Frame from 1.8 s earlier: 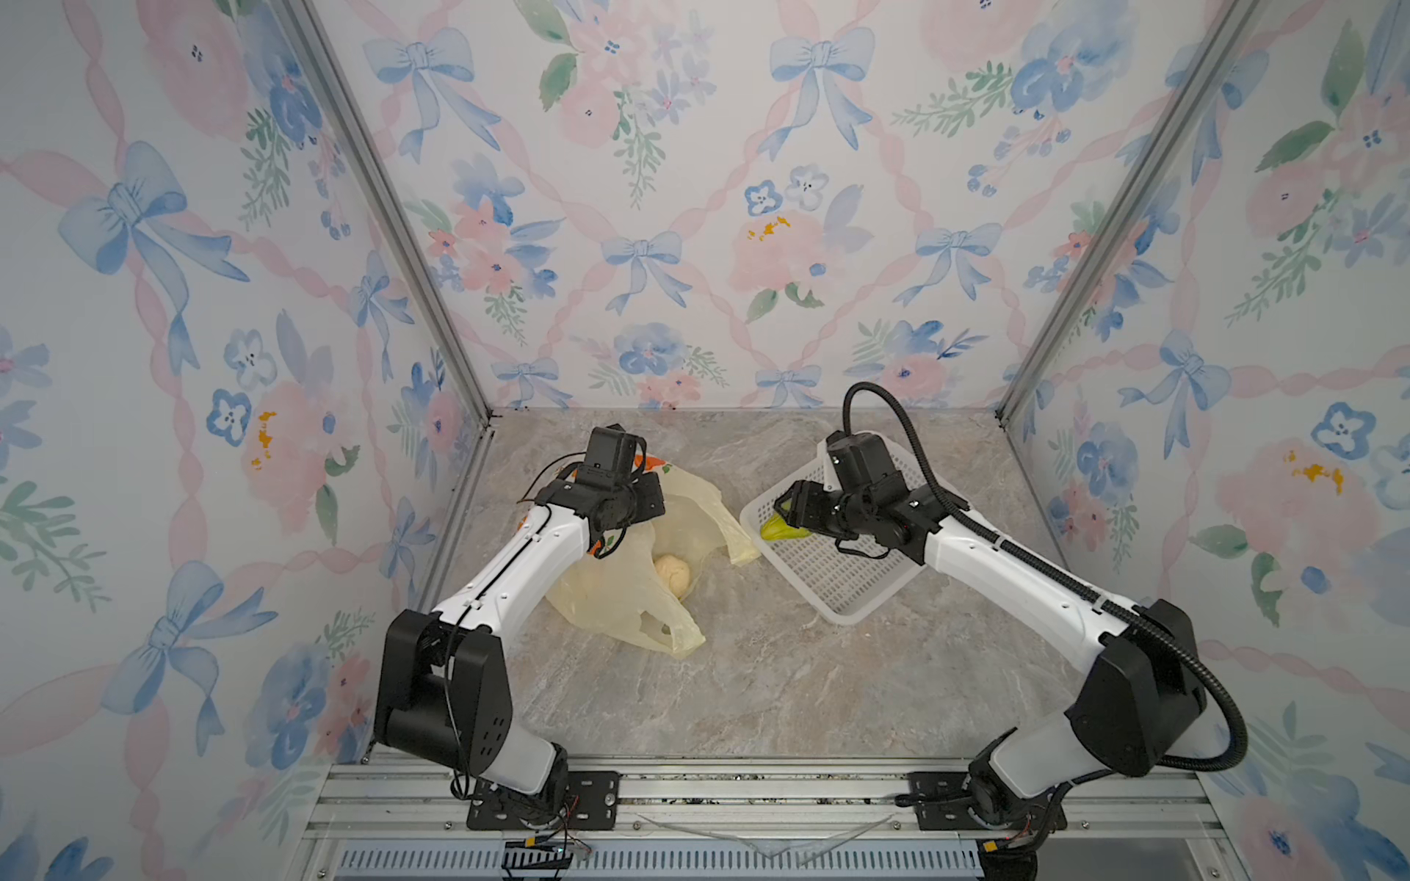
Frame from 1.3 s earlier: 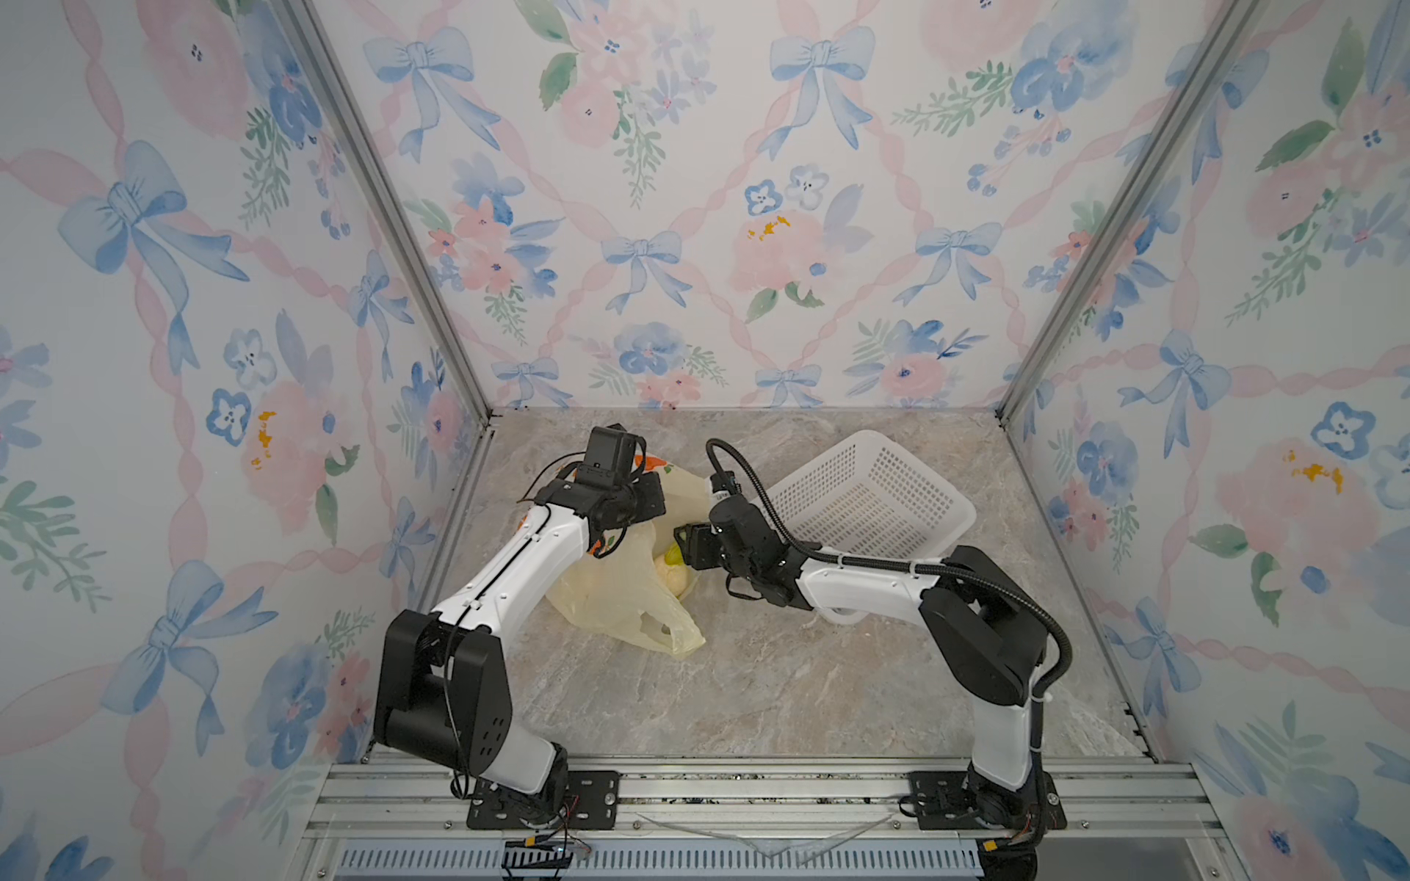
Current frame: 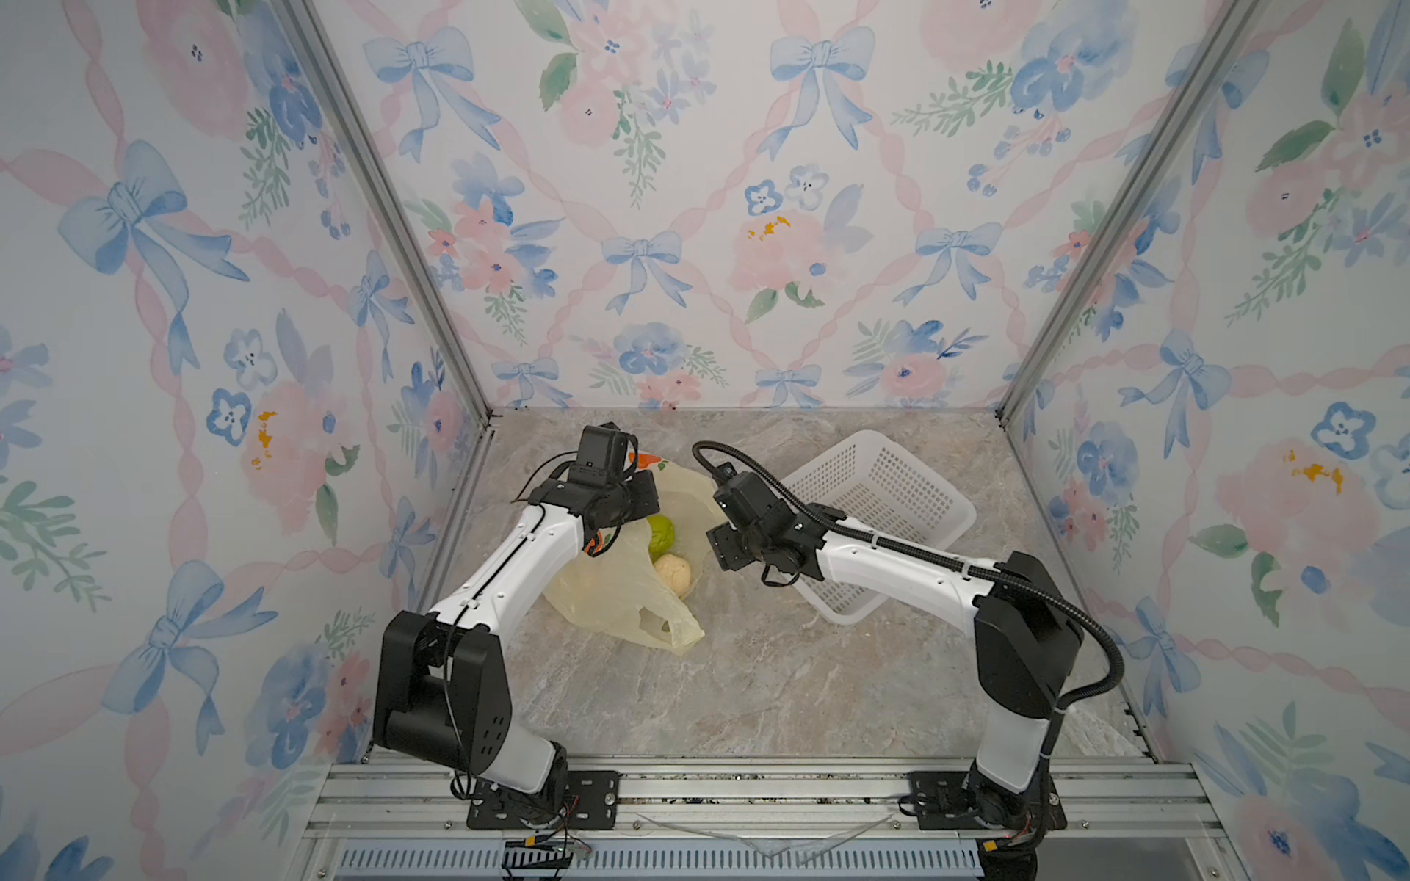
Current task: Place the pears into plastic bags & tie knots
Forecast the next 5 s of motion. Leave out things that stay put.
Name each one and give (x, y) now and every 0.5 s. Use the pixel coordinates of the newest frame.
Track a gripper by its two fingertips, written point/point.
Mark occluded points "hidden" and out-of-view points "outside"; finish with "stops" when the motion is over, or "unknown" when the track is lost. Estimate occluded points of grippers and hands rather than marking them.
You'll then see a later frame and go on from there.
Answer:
pale yellow plastic bag: (630, 555) (630, 555) (630, 555) (628, 551) (626, 542) (619, 532) (615, 526) (612, 524) (606, 524) stops
robot's left gripper: (644, 498)/(646, 498) (642, 502)/(643, 501) (641, 502)/(643, 501) (629, 498)/(649, 493) (628, 545)/(667, 534) (668, 659)/(713, 646) (682, 631)/(701, 627) (656, 607)/(658, 607) stops
robot's right gripper: (717, 540)/(753, 521) (695, 529)/(726, 509) (714, 562)/(740, 545) (735, 555)/(735, 555) (735, 548)/(738, 547) (743, 528)/(749, 526) (749, 529)/(756, 526) (735, 575)/(762, 564) (705, 570)/(725, 554) (686, 570)/(705, 546) (684, 573)/(693, 557)

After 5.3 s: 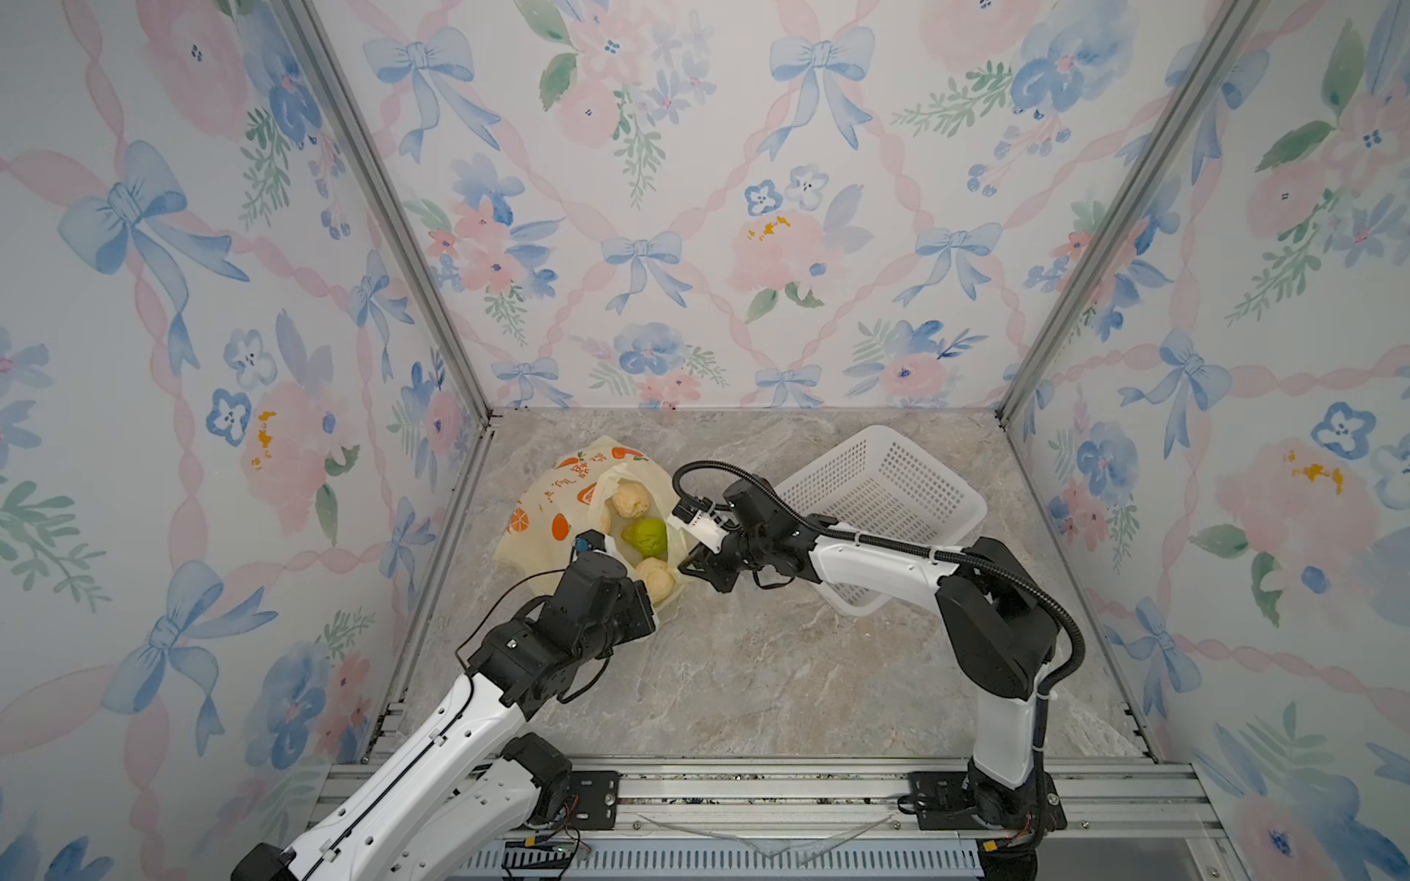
pale yellow plastic bag: (599, 524) (631, 515) (668, 532) (698, 554) (710, 556) (714, 551) (718, 546) (718, 546) (727, 551) (734, 564) (738, 564)
pale yellow pear: (652, 577) (666, 542) hidden hidden hidden hidden hidden hidden hidden hidden hidden
robot's left gripper: (645, 601)/(647, 600) (611, 511)/(613, 510) (575, 389)/(578, 388) (631, 431)/(634, 431) (644, 413)/(656, 412) (658, 412)/(662, 412) (659, 416)/(666, 415) (596, 419)/(652, 446) (681, 420)/(715, 478) (741, 464)/(744, 473) (745, 477)/(745, 479)
robot's right gripper: (681, 569)/(683, 564) (708, 499)/(708, 499) (780, 443)/(780, 443) (791, 467)/(792, 467) (793, 444)/(817, 443) (696, 436)/(713, 417) (663, 439)/(663, 439) (672, 433)/(672, 433) (690, 453)/(690, 452) (697, 454)/(697, 454) (730, 447)/(730, 446)

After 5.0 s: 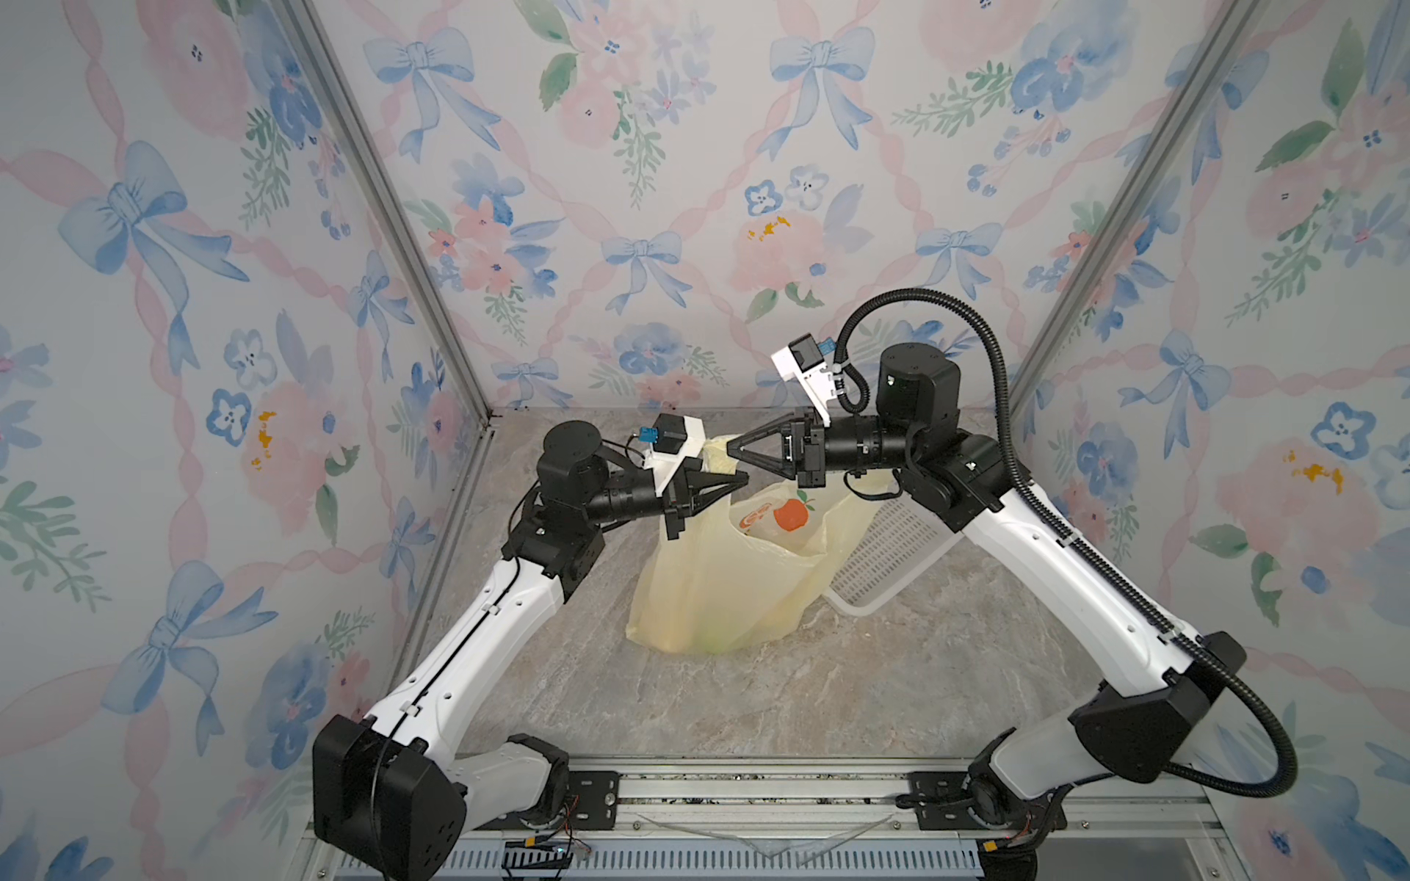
pale yellow plastic bag: (738, 564) (736, 564) (731, 564) (728, 564) (727, 564) (727, 564) (729, 562) (725, 564) (719, 571) (716, 583) (718, 591)
robot's left gripper: (745, 477)/(745, 479) (745, 482)/(745, 484) (743, 490)/(743, 492) (742, 487)/(743, 489) (742, 486)/(742, 488) (741, 484)/(742, 487) (740, 483)/(741, 485) (740, 484)/(741, 486) (737, 480)/(738, 483) (740, 496)/(741, 498) (722, 506)/(738, 544)
robot's right gripper: (730, 447)/(730, 446) (820, 415)/(841, 406) (851, 445)/(872, 445) (813, 446)/(823, 445) (793, 460)/(802, 458) (781, 439)/(785, 438) (843, 419)/(864, 405) (793, 484)/(798, 458) (773, 507)/(773, 507) (748, 523)/(748, 522) (737, 523)/(737, 523)

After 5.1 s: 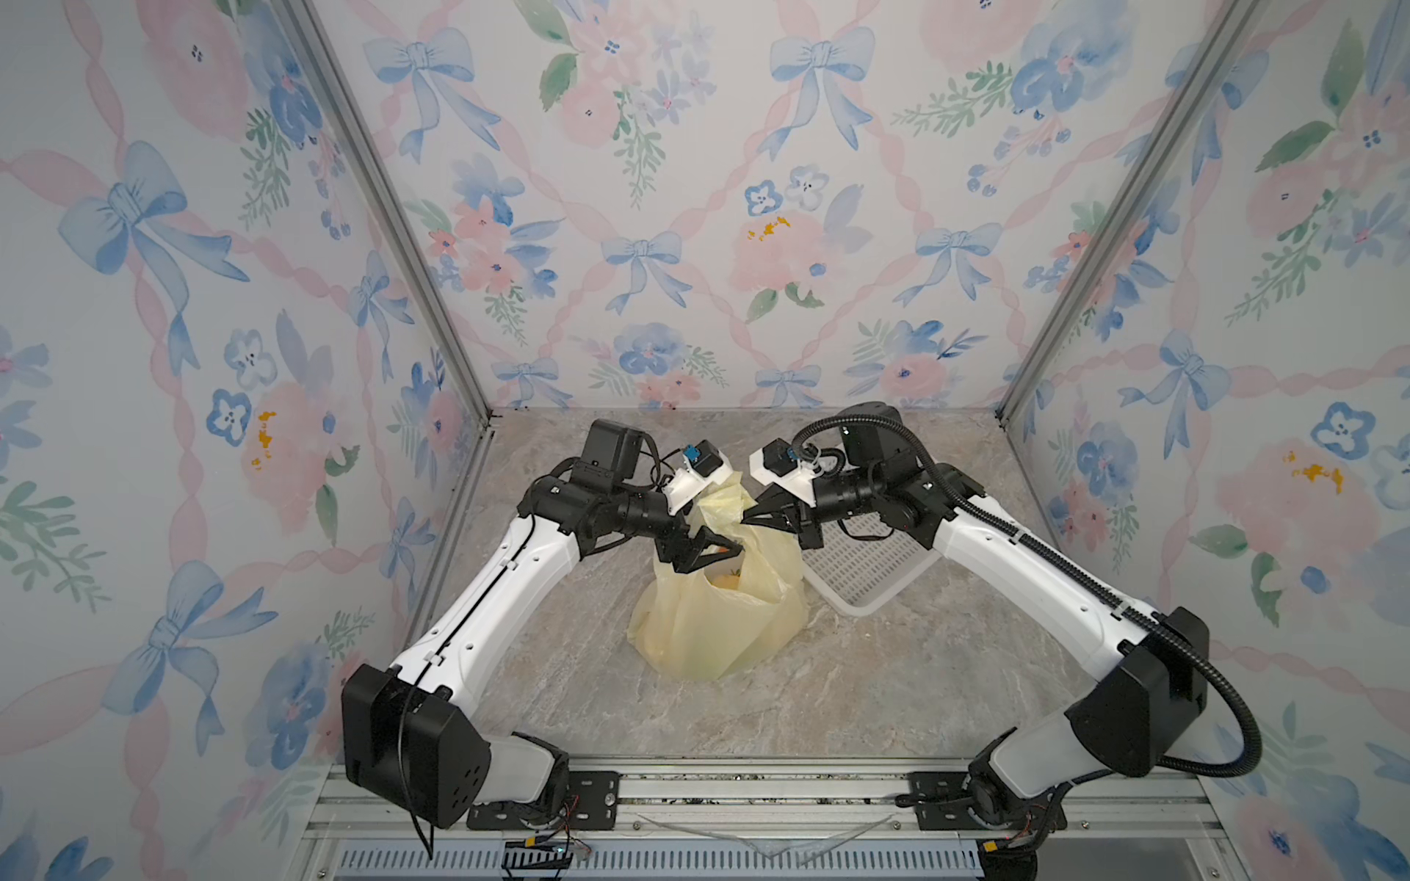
robot's left gripper: (722, 509)/(738, 550) (727, 495)/(742, 540) (743, 515)/(745, 533) (750, 511)/(750, 537) (750, 509)/(751, 540) (757, 515)/(758, 547) (740, 504)/(746, 550) (735, 505)/(744, 557) (703, 511)/(722, 564) (702, 518)/(724, 573) (706, 526)/(728, 582)
robot's right gripper: (737, 518)/(737, 518) (718, 532)/(718, 531) (736, 537)/(735, 511) (748, 536)/(745, 502) (750, 539)/(748, 504) (762, 548)/(759, 511) (792, 550)/(793, 516) (768, 544)/(768, 543) (747, 544)/(747, 543) (741, 561)/(741, 560) (734, 543)/(734, 542)

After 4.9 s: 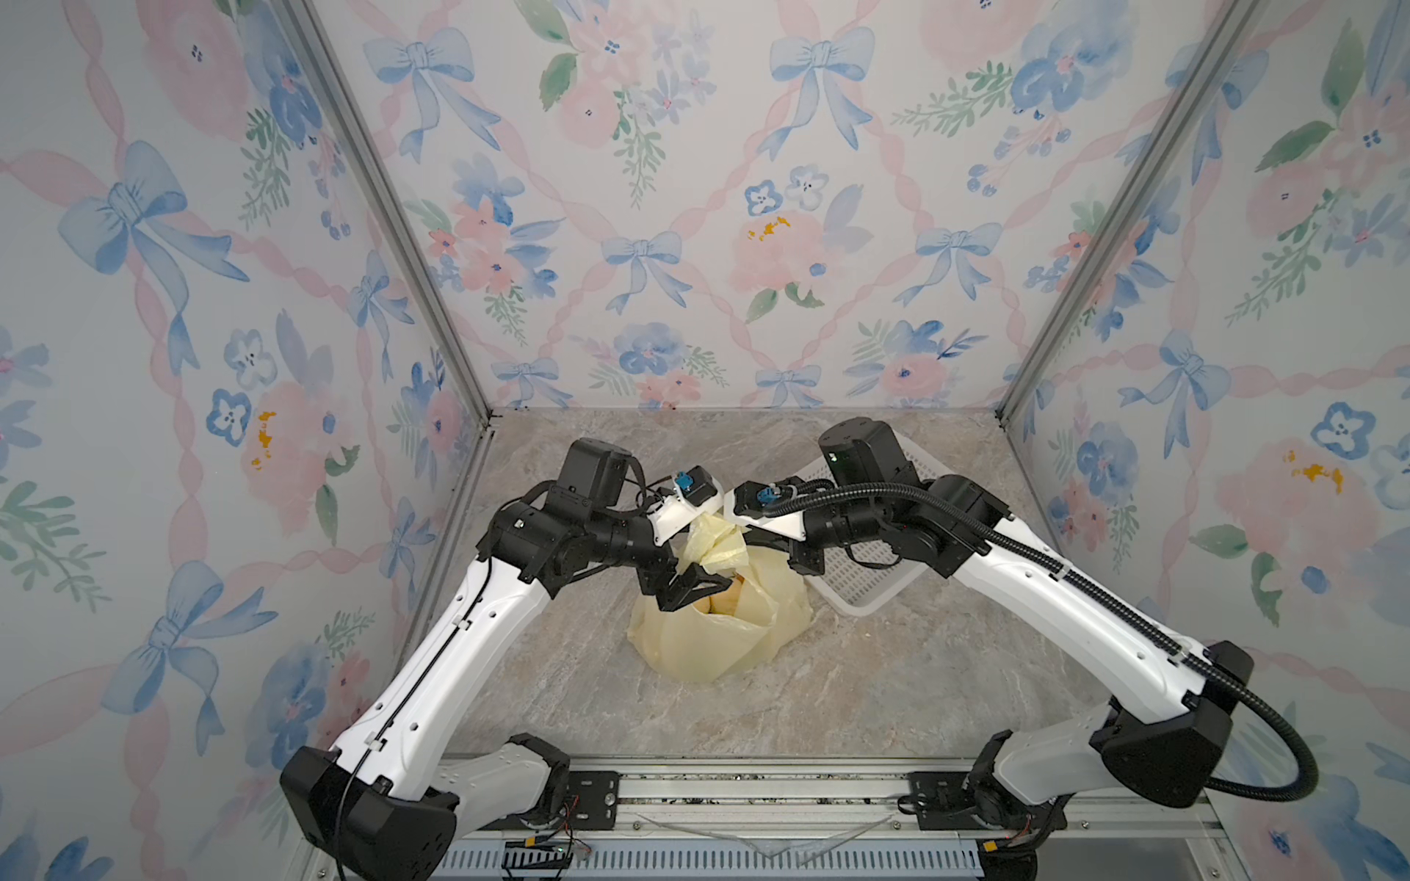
robot's left gripper: (706, 528)/(727, 584) (721, 519)/(738, 575) (688, 508)/(711, 566) (704, 523)/(717, 553) (721, 527)/(727, 545) (690, 515)/(710, 571) (714, 488)/(735, 545) (718, 513)/(729, 547) (718, 512)/(725, 552) (716, 491)/(731, 543) (737, 506)/(739, 522)
robot's right gripper: (735, 540)/(735, 539) (721, 566)/(721, 565) (761, 528)/(761, 527) (770, 549)/(770, 548) (716, 545)/(716, 545) (734, 538)/(734, 537) (745, 531)/(745, 530) (718, 535)/(718, 535) (733, 538)/(733, 537) (739, 546)/(739, 545) (752, 552)/(756, 522)

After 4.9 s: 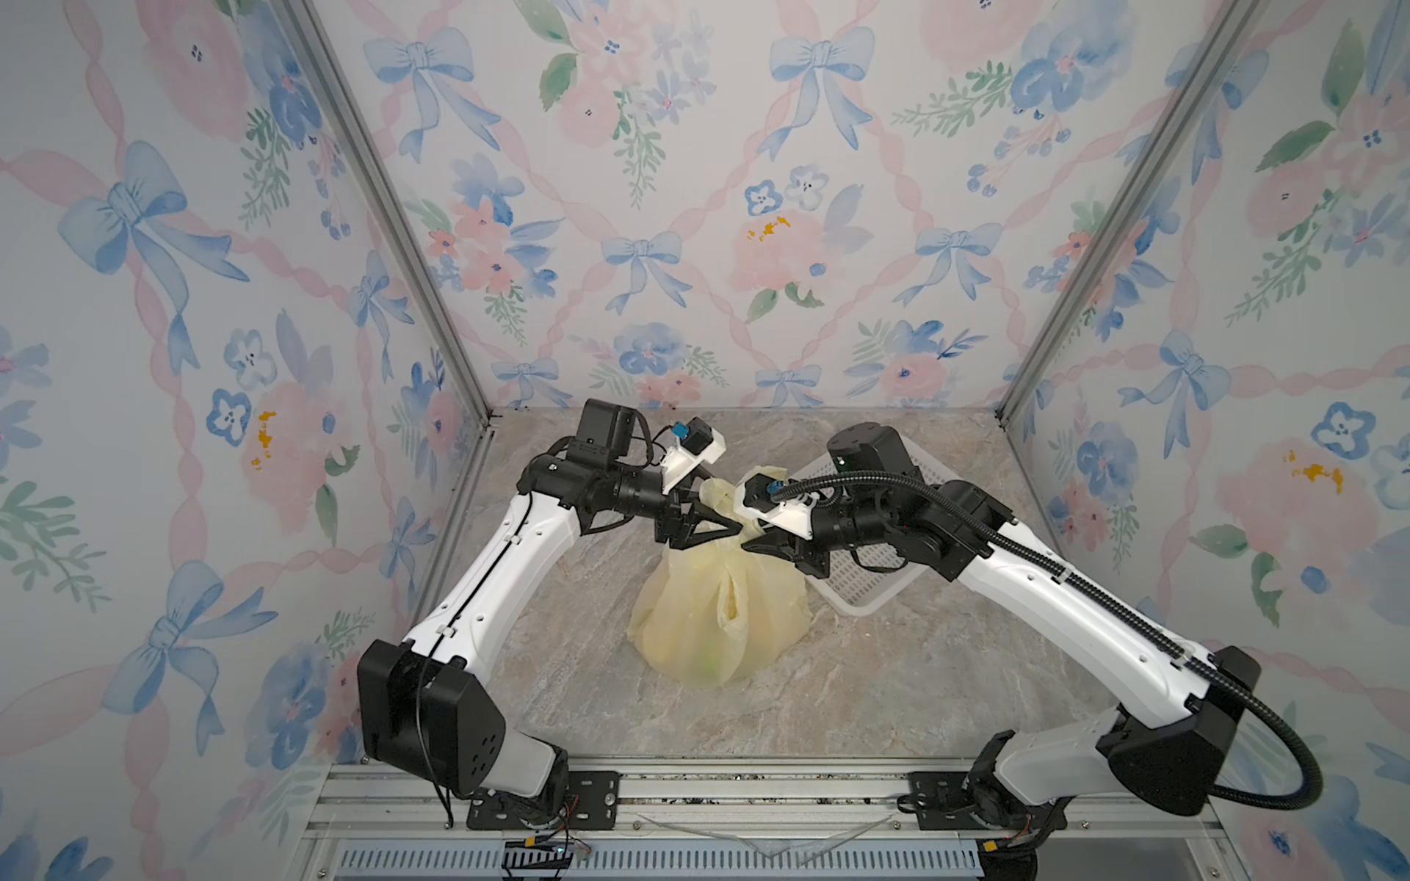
robot's left gripper: (733, 496)/(739, 529) (738, 508)/(740, 521) (736, 508)/(738, 520) (732, 511)/(732, 513) (730, 517)/(731, 519) (728, 520)/(729, 522) (733, 534)/(733, 535) (744, 539)/(748, 548) (676, 480)/(721, 527) (673, 527)/(714, 553) (712, 541)/(713, 542)
robot's right gripper: (745, 545)/(746, 534) (782, 485)/(801, 453) (757, 460)/(758, 460) (774, 497)/(774, 497) (730, 577)/(730, 576) (743, 572)/(744, 572) (744, 553)/(745, 553) (715, 546)/(716, 545) (722, 538)/(722, 538) (741, 530)/(742, 529) (748, 527)/(749, 527)

